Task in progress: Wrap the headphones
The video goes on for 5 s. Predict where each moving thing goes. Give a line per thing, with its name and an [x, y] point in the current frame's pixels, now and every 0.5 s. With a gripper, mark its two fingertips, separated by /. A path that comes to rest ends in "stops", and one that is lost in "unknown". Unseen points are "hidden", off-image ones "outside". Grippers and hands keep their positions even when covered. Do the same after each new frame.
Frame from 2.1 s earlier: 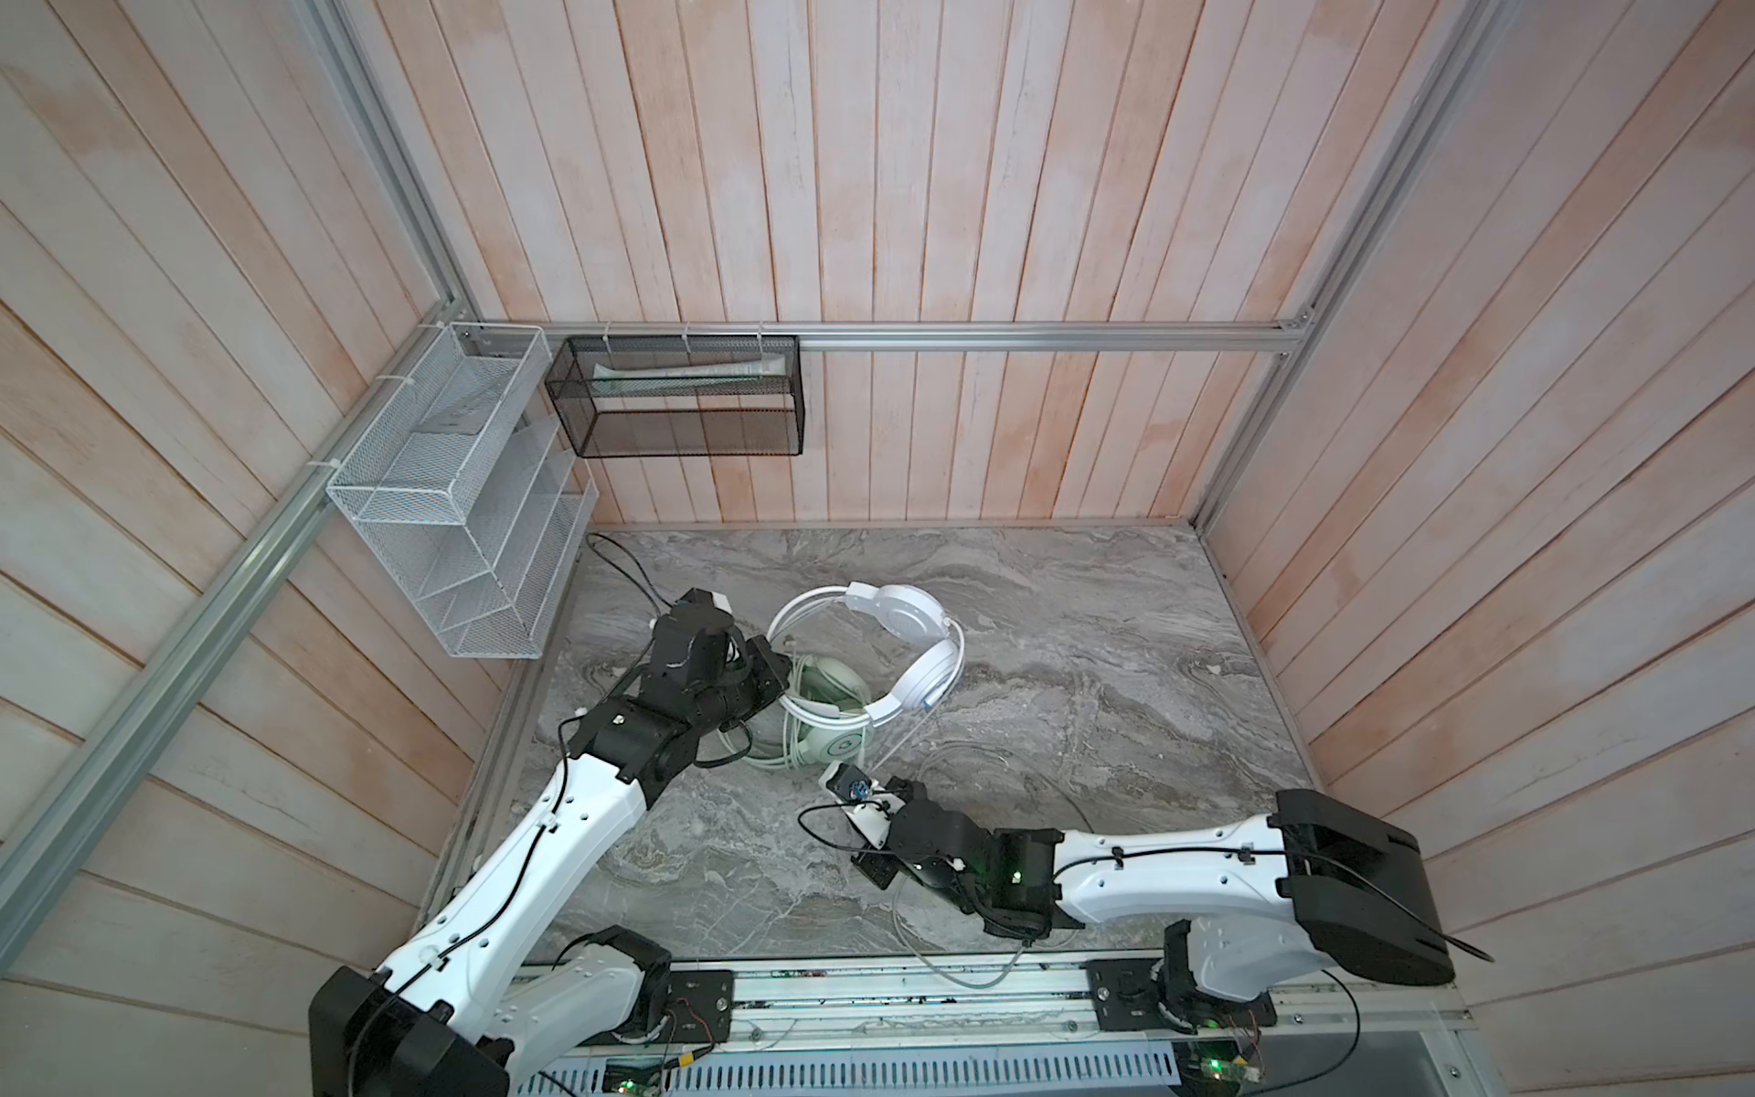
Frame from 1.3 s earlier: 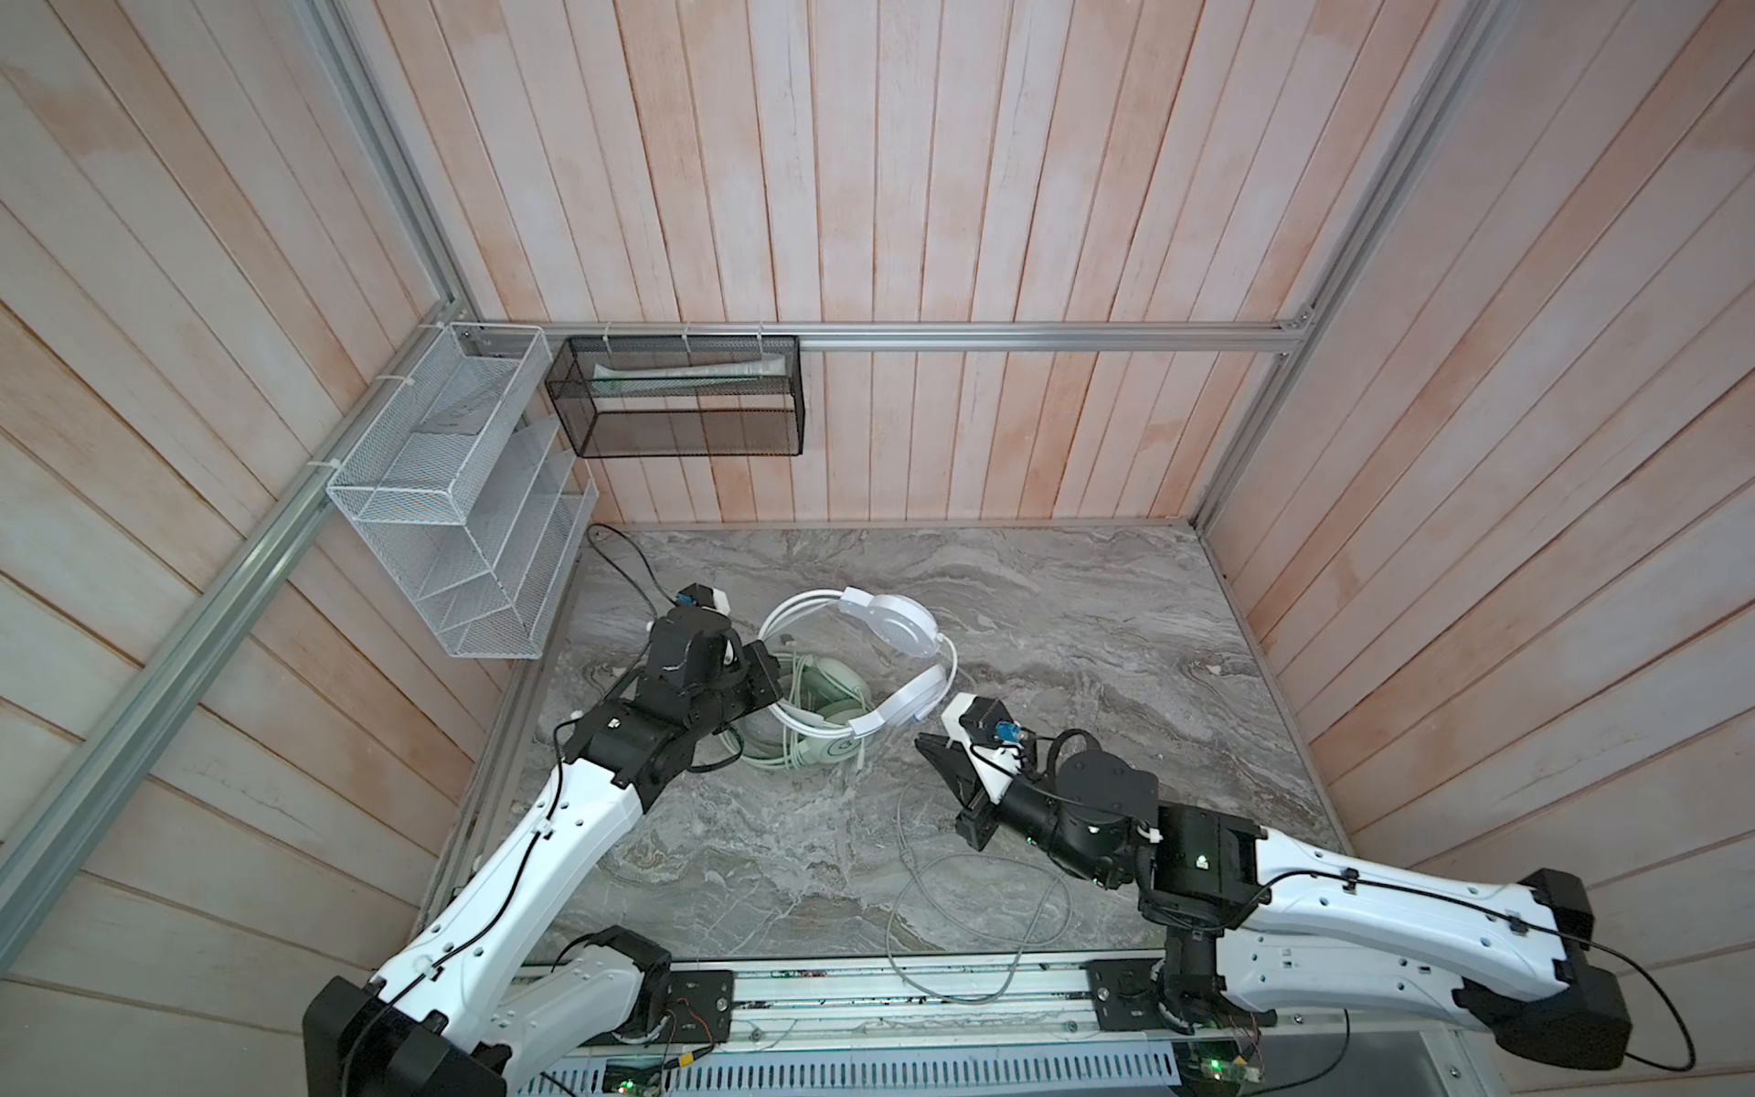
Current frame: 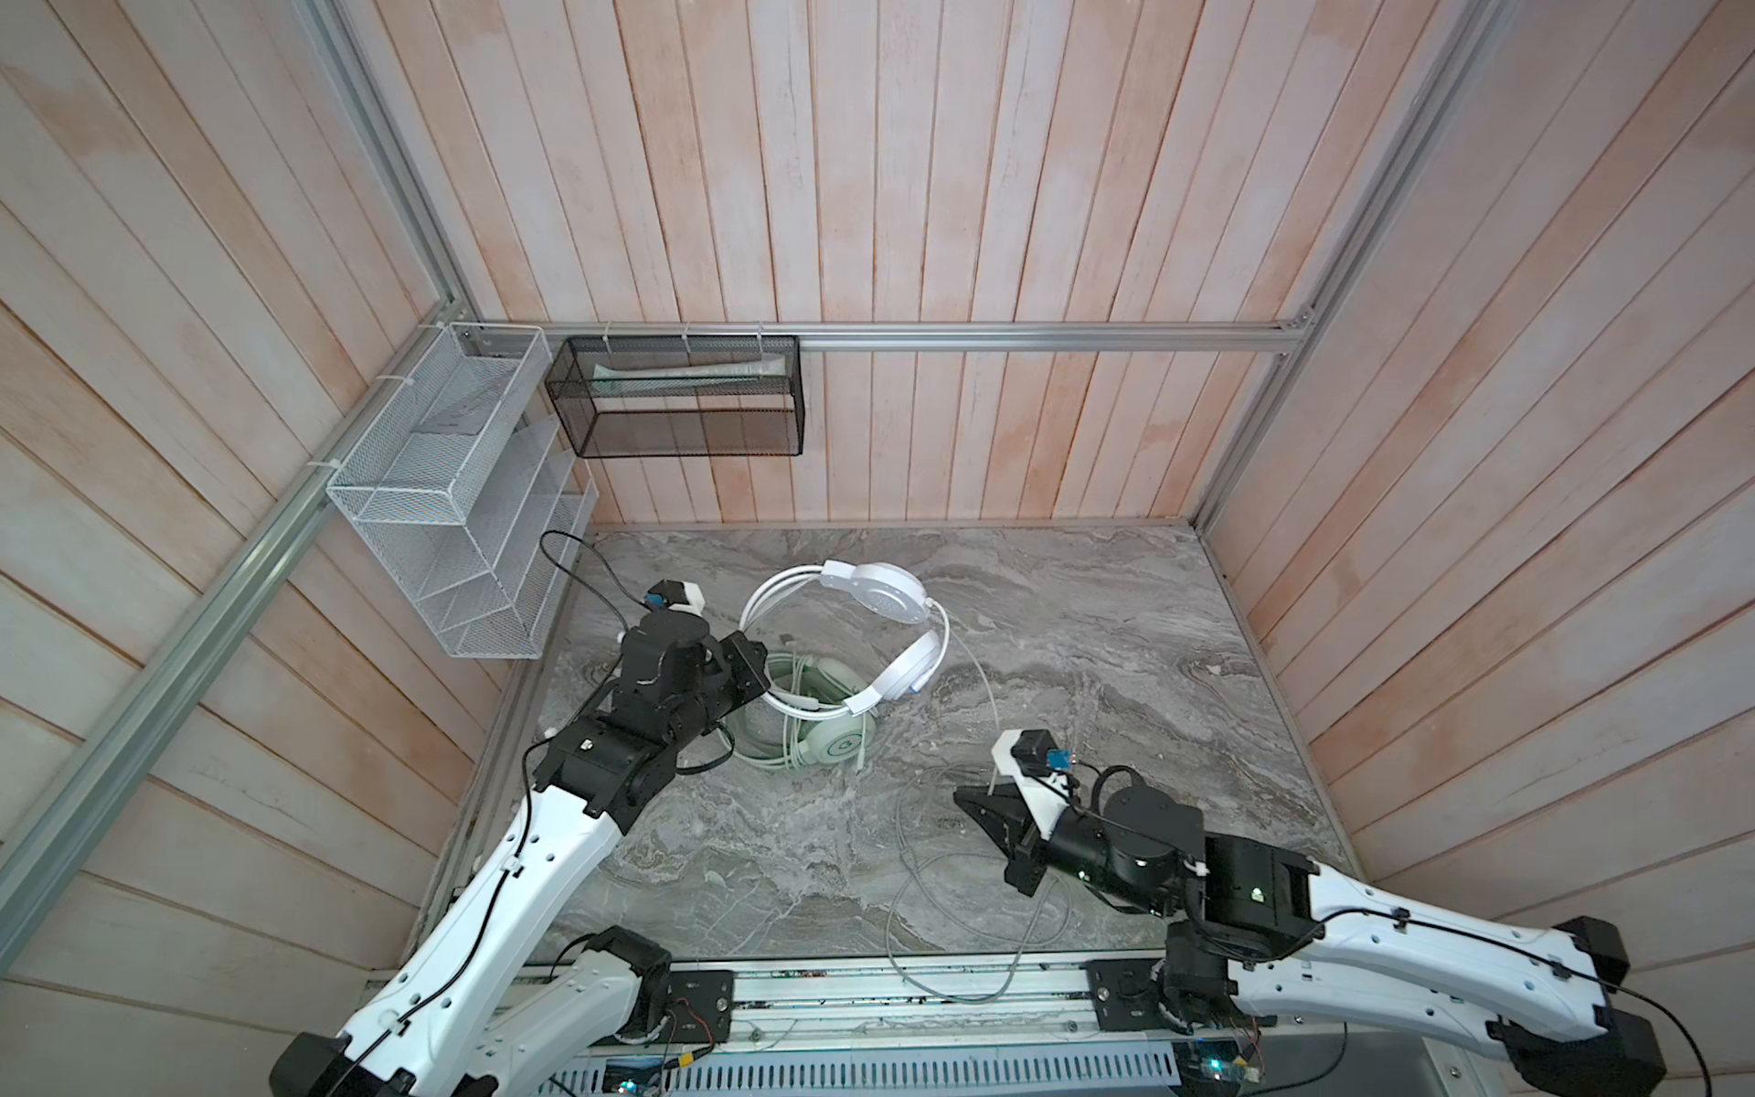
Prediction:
white headphones with cable: [847, 639] [847, 639] [873, 660] [881, 676] [860, 683] [855, 679] [853, 659] [851, 640] stops
left gripper: [768, 647]/[762, 664] [768, 647]/[762, 664] [796, 668]/[790, 686] [806, 679]/[804, 698] [794, 687]/[791, 706] [785, 688]/[783, 707] [778, 672]/[777, 692] [770, 657]/[771, 676] stops
right gripper: [954, 793]/[957, 801] [910, 836]/[916, 845] [869, 825]/[875, 833] [855, 776]/[860, 784] [889, 747]/[894, 755] [904, 768]/[911, 775] [912, 743]/[926, 742] [919, 717]/[942, 708] [930, 697]/[955, 685] [945, 683]/[962, 675] [959, 669]/[969, 666]

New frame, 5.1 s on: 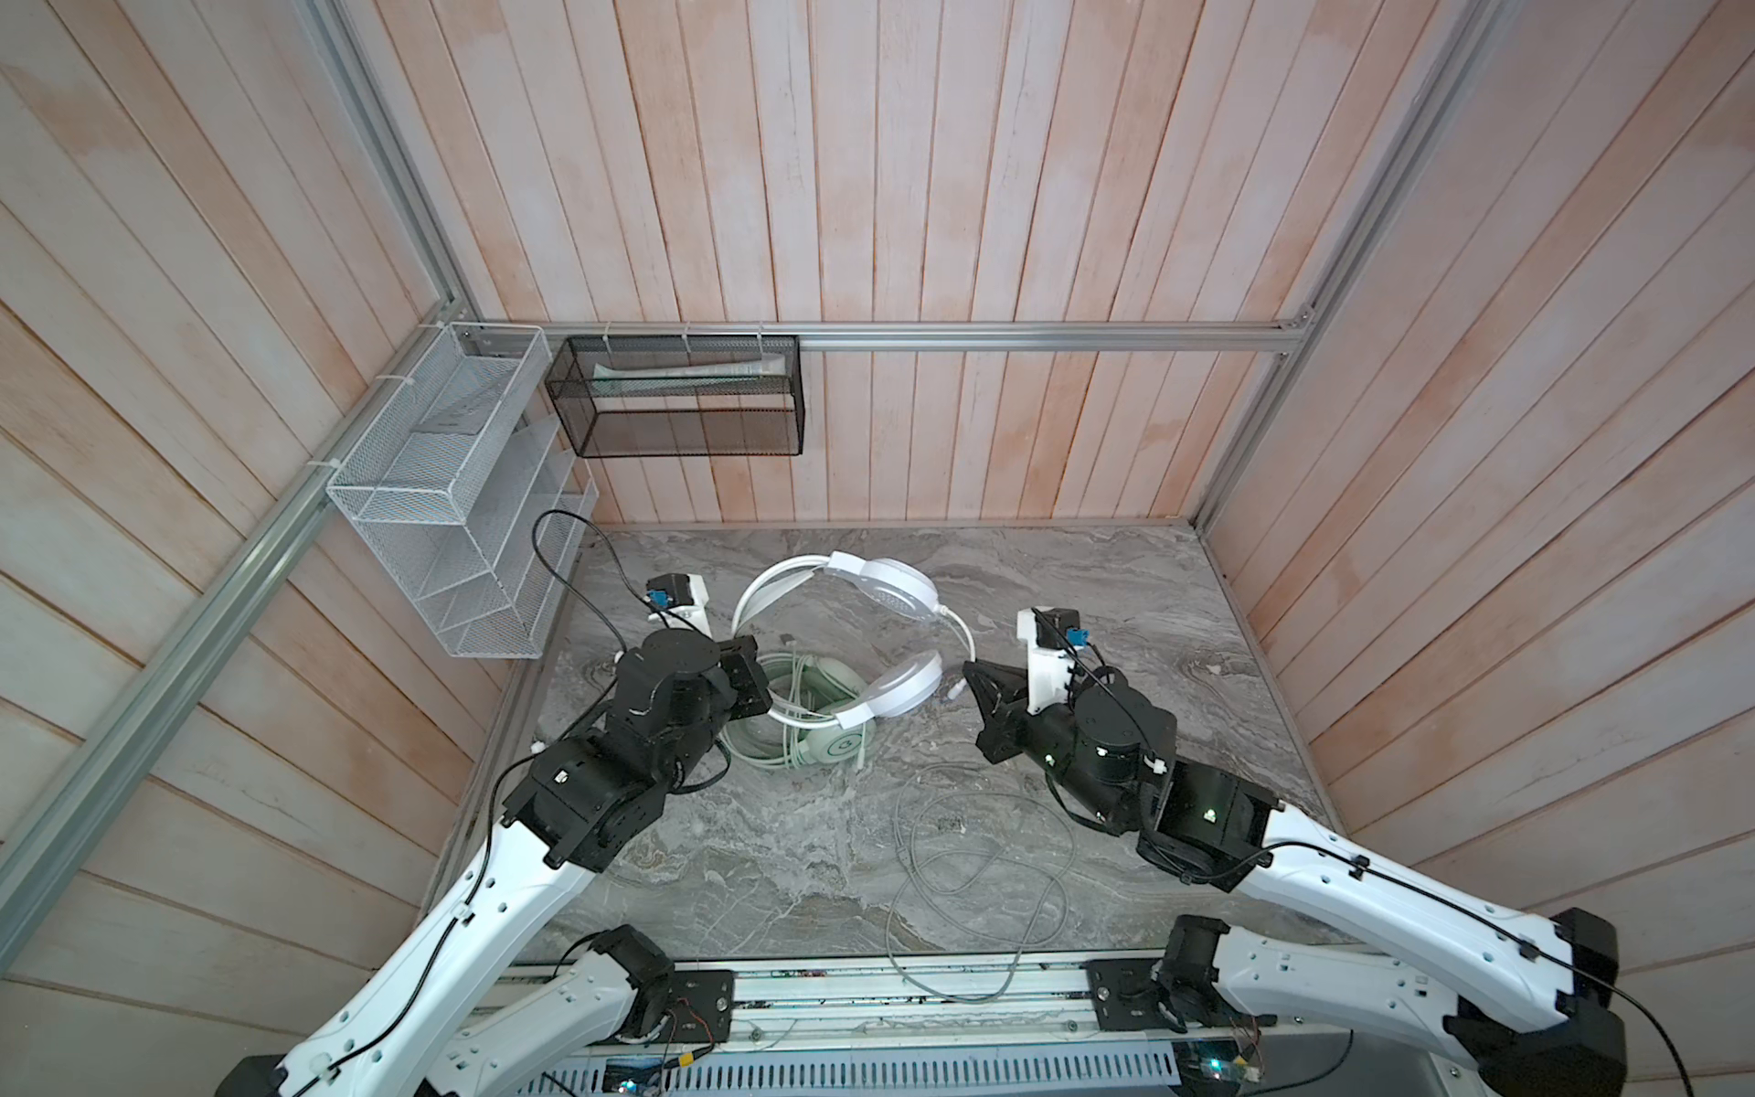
white headphones with cable: [850, 639] [849, 642] [840, 648] [820, 619] [818, 619] [820, 631] [822, 656] [809, 703] [847, 727] [864, 729] [881, 731]
left gripper: [762, 658]/[765, 677] [766, 658]/[768, 677] [761, 659]/[764, 678] [732, 632]/[738, 651] [732, 632]/[738, 651] [738, 641]/[742, 659] [745, 662]/[747, 679] [741, 706]/[741, 725] [767, 711]/[767, 730] [780, 698]/[778, 716] [793, 685]/[789, 702]
right gripper: [962, 666]/[971, 664] [973, 675]/[987, 670] [985, 725]/[1025, 710] [985, 790]/[1027, 782] [947, 807]/[959, 805] [880, 844]/[889, 845] [818, 873]/[826, 878] [836, 740]/[845, 746] [904, 671]/[912, 677] [919, 666]/[927, 671] [934, 660]/[942, 665]

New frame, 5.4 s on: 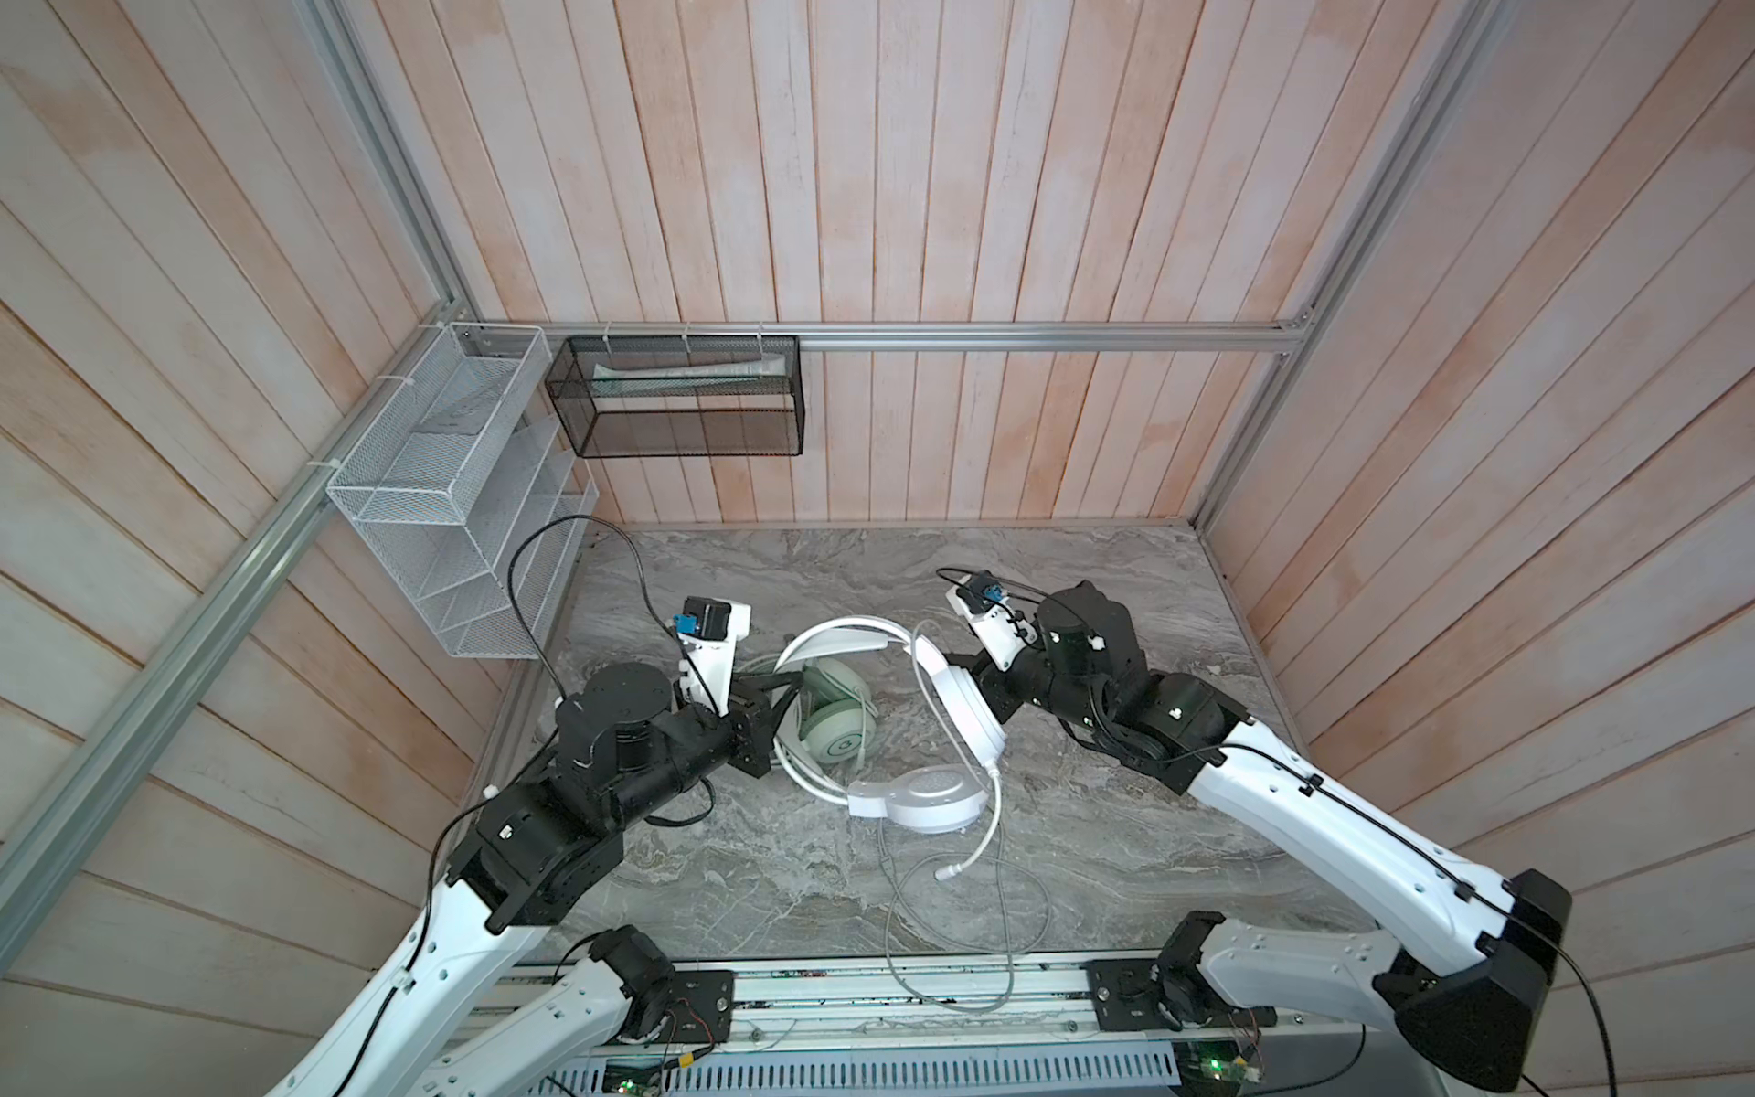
white headphones with cable: [894, 732] [860, 673] [866, 629] [875, 602] [868, 582] [849, 568] [868, 633] [895, 700] [896, 717] [892, 738] [885, 755]
left gripper: [803, 675]/[798, 691] [769, 647]/[761, 664] [776, 620]/[768, 637] [783, 597]/[775, 613] [776, 578]/[770, 595] [760, 560]/[761, 579] [791, 606]/[793, 625] [819, 674]/[815, 693] [815, 683]/[810, 702] [816, 693]/[810, 712] [811, 700]/[803, 719]
right gripper: [946, 655]/[954, 661] [987, 687]/[1048, 666] [949, 740]/[1002, 708] [897, 735]/[934, 706] [871, 753]/[896, 741] [829, 807]/[837, 809] [853, 793]/[861, 799] [943, 679]/[951, 687] [952, 651]/[960, 657] [955, 641]/[963, 646] [966, 622]/[972, 627]

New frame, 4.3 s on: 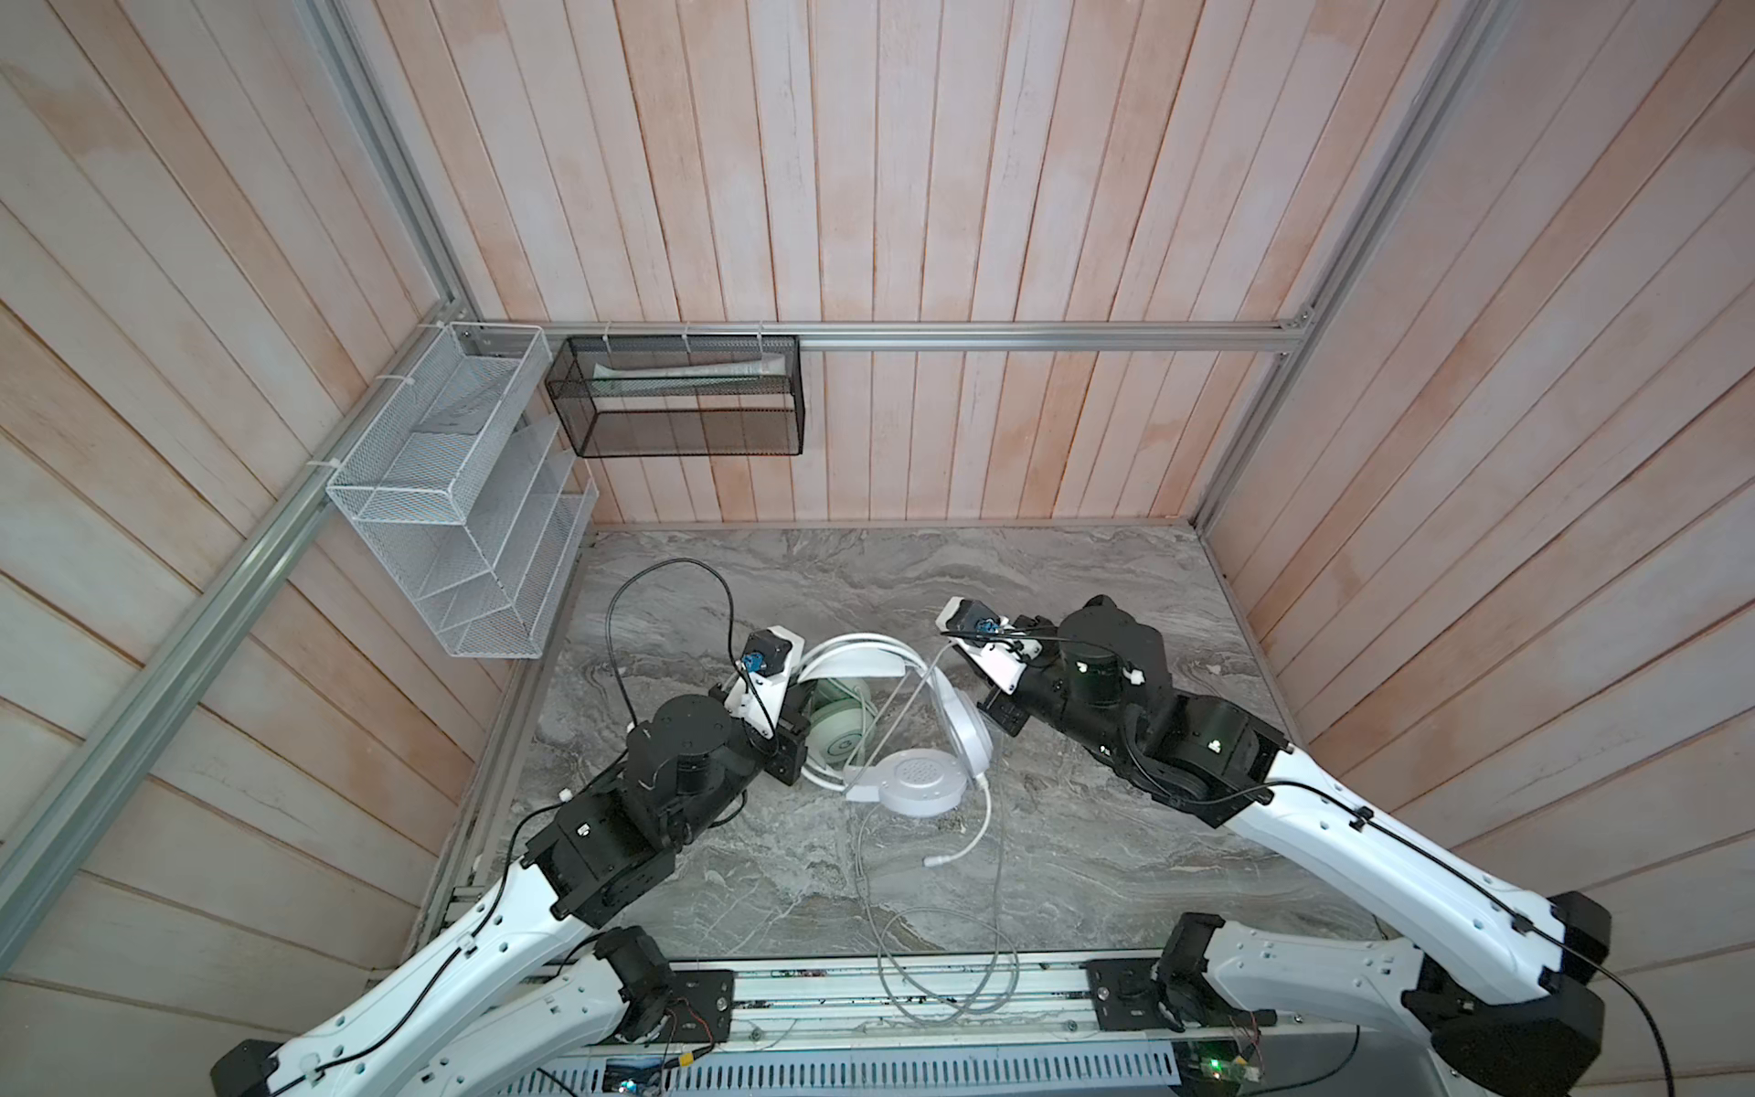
white headphones with cable: [894, 732] [888, 750] [883, 760] [888, 724] [896, 671] [901, 616] [907, 573] [876, 541] [819, 514] [808, 566] [833, 586]
left gripper: [817, 691]/[812, 710] [812, 697]/[805, 717] [806, 697]/[798, 716] [800, 659]/[792, 678] [798, 622]/[790, 641] [800, 577]/[794, 596] [803, 540]/[795, 559] [773, 517]/[768, 536] [730, 504]/[735, 523] [734, 528]/[731, 547] [757, 554]/[750, 571]
right gripper: [952, 647]/[960, 653] [963, 628]/[969, 634] [965, 623]/[973, 625] [952, 672]/[977, 654] [966, 732]/[1001, 701] [958, 771]/[1001, 736] [938, 793]/[970, 769] [916, 804]/[925, 801] [846, 851]/[854, 849] [821, 904]/[829, 904] [830, 847]/[839, 847]

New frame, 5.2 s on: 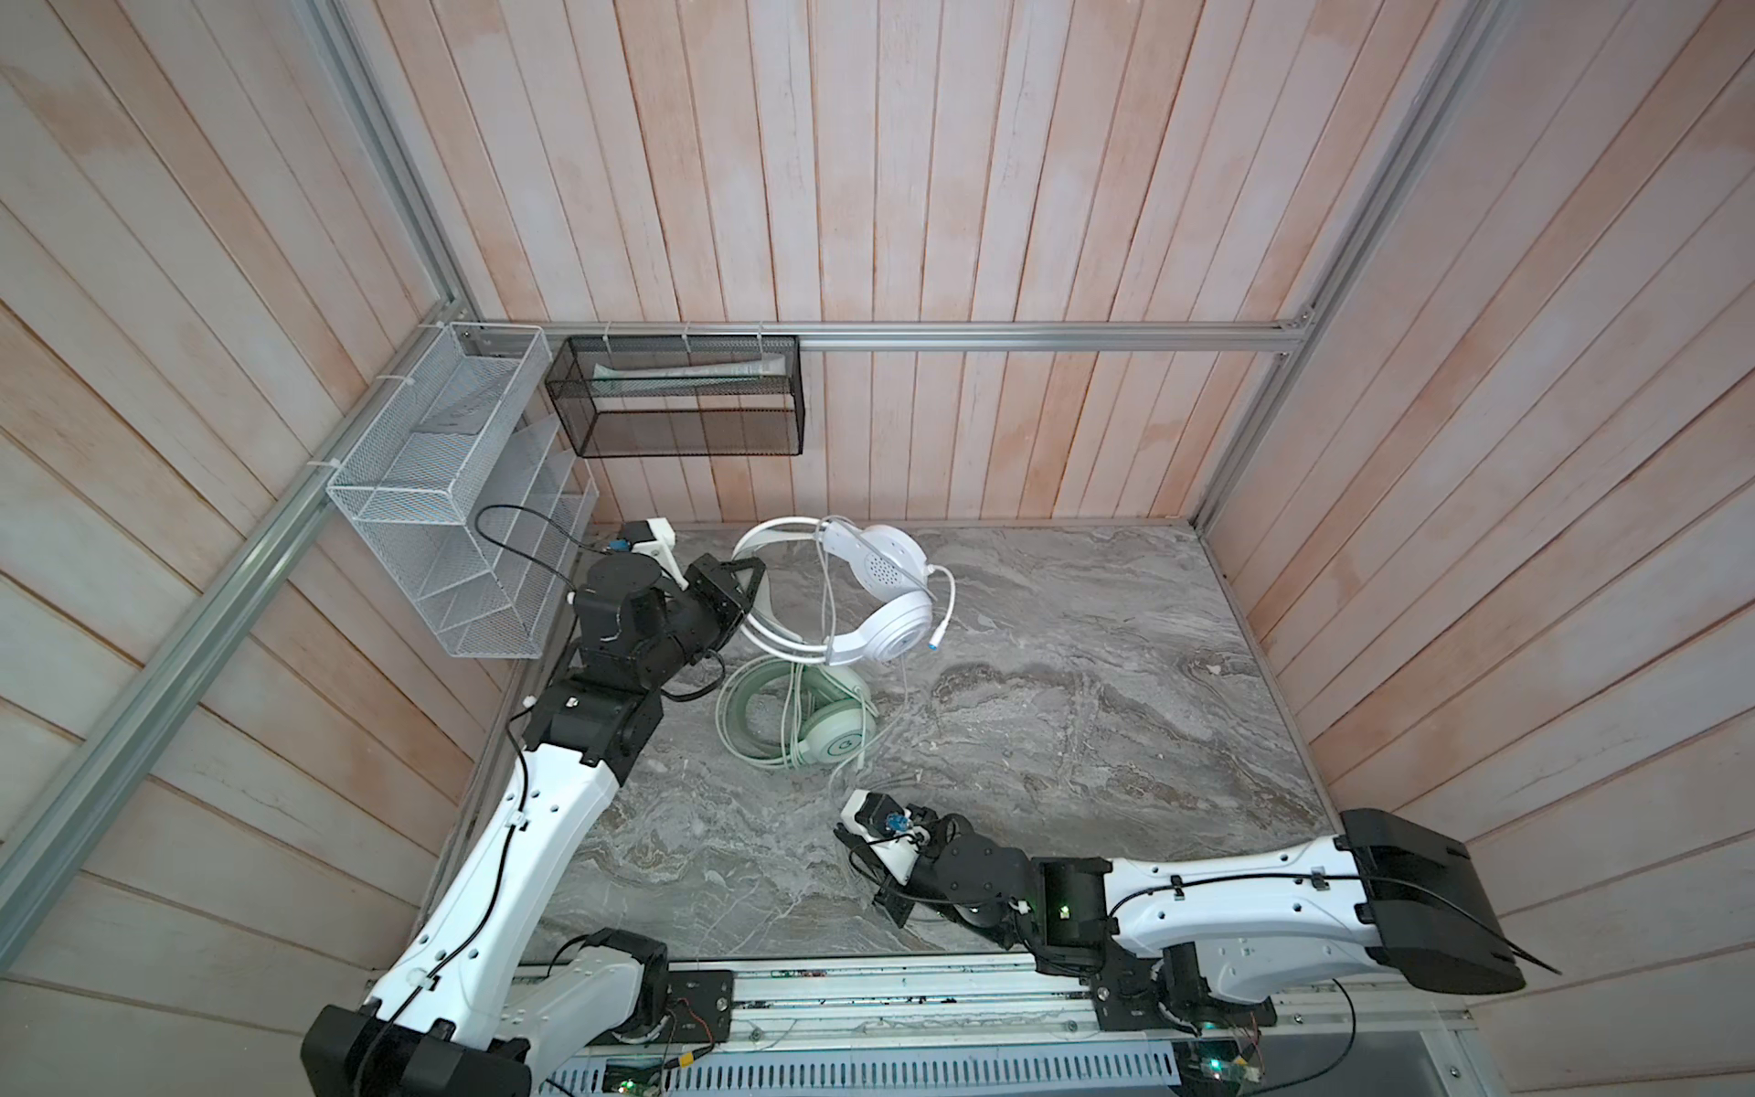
white headphones with cable: [842, 592] [853, 625] [867, 666] [876, 702] [879, 684] [878, 650] [875, 623] [888, 617] [894, 623] [858, 579] [847, 590]
left gripper: [765, 562]/[757, 579] [780, 595]/[772, 612] [797, 632]/[789, 648] [811, 663]/[803, 680] [808, 654]/[800, 670] [799, 629]/[791, 646] [793, 609]/[784, 625] [803, 598]/[795, 612] [801, 590]/[793, 606] [776, 570]/[771, 584] [771, 576]/[765, 590]
right gripper: [834, 828]/[842, 828] [807, 838]/[816, 833] [796, 850]/[804, 841] [853, 819]/[861, 813] [901, 833]/[909, 828] [926, 845]/[933, 840] [952, 823]/[957, 817] [982, 716]/[987, 710] [916, 751]/[924, 746] [853, 875]/[858, 869] [834, 911]/[842, 905]

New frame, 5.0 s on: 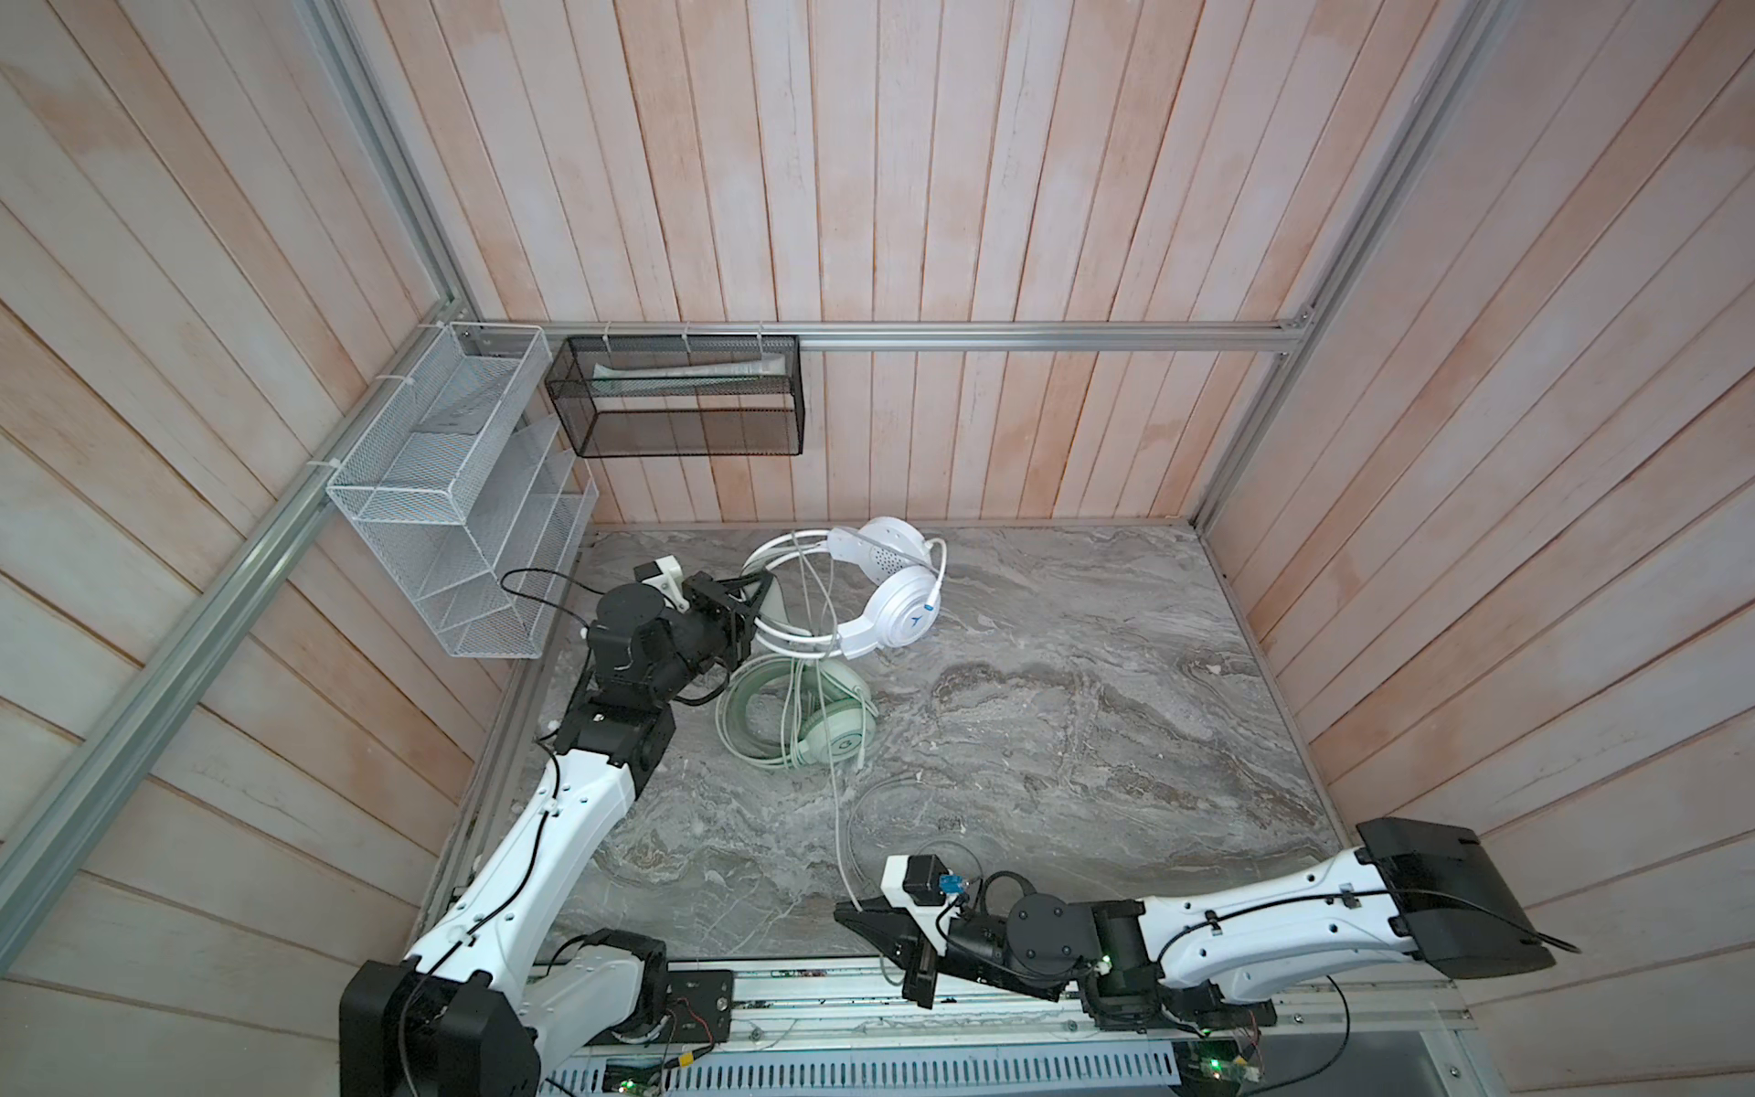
white headphones with cable: [847, 590] [836, 614] [831, 619] [826, 660] [856, 727] [874, 772] [883, 779] [897, 784] [906, 724] [894, 636] [877, 595]
left gripper: [771, 576]/[765, 590] [765, 581]/[760, 595] [765, 586]/[760, 600] [767, 618]/[762, 634] [814, 669]/[809, 683] [830, 704]/[824, 718] [836, 713]/[831, 727] [838, 698]/[835, 712] [824, 645]/[824, 659] [796, 585]/[797, 598] [773, 557]/[776, 570]
right gripper: [834, 911]/[842, 905] [820, 952]/[828, 946] [805, 954]/[814, 949] [882, 831]/[888, 823] [941, 730]/[946, 721] [935, 698]/[943, 692] [935, 666]/[943, 658] [931, 688]/[955, 667] [932, 734]/[965, 707] [935, 768]/[964, 741] [930, 773]/[954, 746]

